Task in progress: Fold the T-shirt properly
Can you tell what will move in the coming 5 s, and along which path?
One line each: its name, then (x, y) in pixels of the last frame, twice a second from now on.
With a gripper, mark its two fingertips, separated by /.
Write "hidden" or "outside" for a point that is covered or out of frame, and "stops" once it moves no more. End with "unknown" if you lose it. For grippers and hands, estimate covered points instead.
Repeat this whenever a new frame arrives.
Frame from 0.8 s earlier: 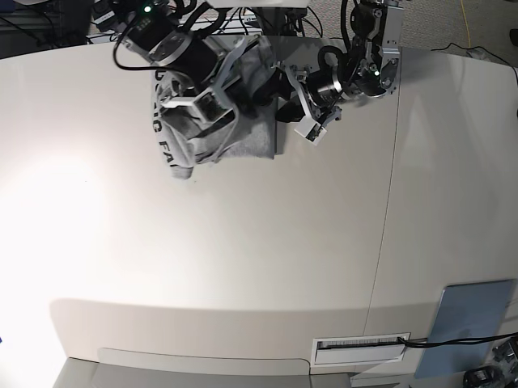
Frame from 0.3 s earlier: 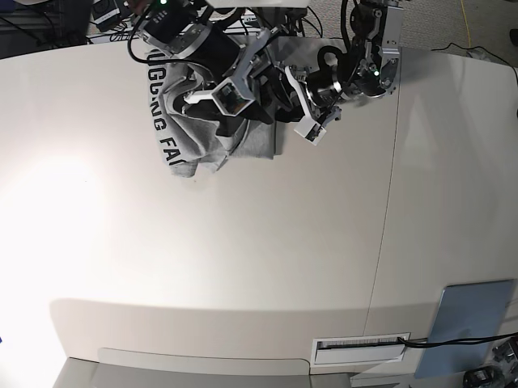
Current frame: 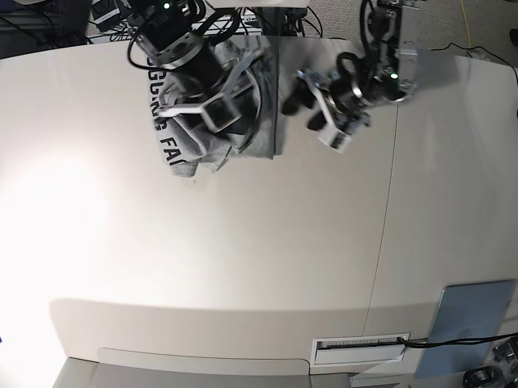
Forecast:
grey T-shirt with black lettering: (213, 104) (213, 104) (213, 104) (235, 110) (249, 113) (249, 113) (251, 117) (280, 136) (295, 148) (295, 148) (304, 148)
robot's left gripper: (318, 141)/(295, 127) (300, 160)/(278, 142) (262, 154)/(249, 143) (323, 181)/(322, 180) (361, 177)/(341, 167) (278, 96)/(278, 95) (285, 86)/(285, 85) (352, 154)/(352, 154) (358, 183)/(357, 183) (382, 173)/(381, 173) (364, 199)/(364, 199)
robot's right gripper: (242, 131)/(224, 143) (128, 158)/(108, 161) (79, 131)/(61, 132) (78, 132)/(60, 133) (80, 138)/(62, 139) (109, 178)/(108, 178) (170, 186)/(170, 186) (181, 140)/(181, 140) (219, 121)/(218, 121) (200, 165)/(200, 165) (243, 125)/(242, 125)

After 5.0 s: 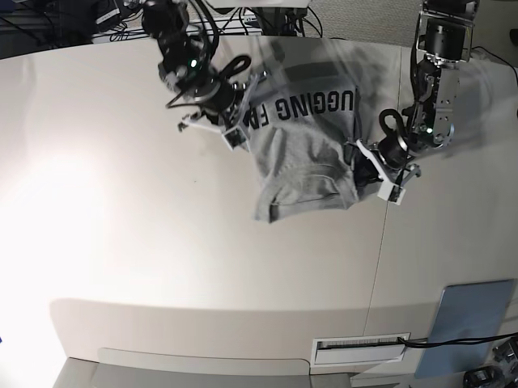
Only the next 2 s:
robot's left gripper: (364, 199)/(364, 199) (412, 183)/(411, 183) (433, 63)/(432, 62) outside (355, 20)/(349, 20)
robot's right gripper: (243, 125)/(242, 125) (162, 121)/(162, 122) (140, 11)/(139, 11) outside (162, 4)/(161, 4)

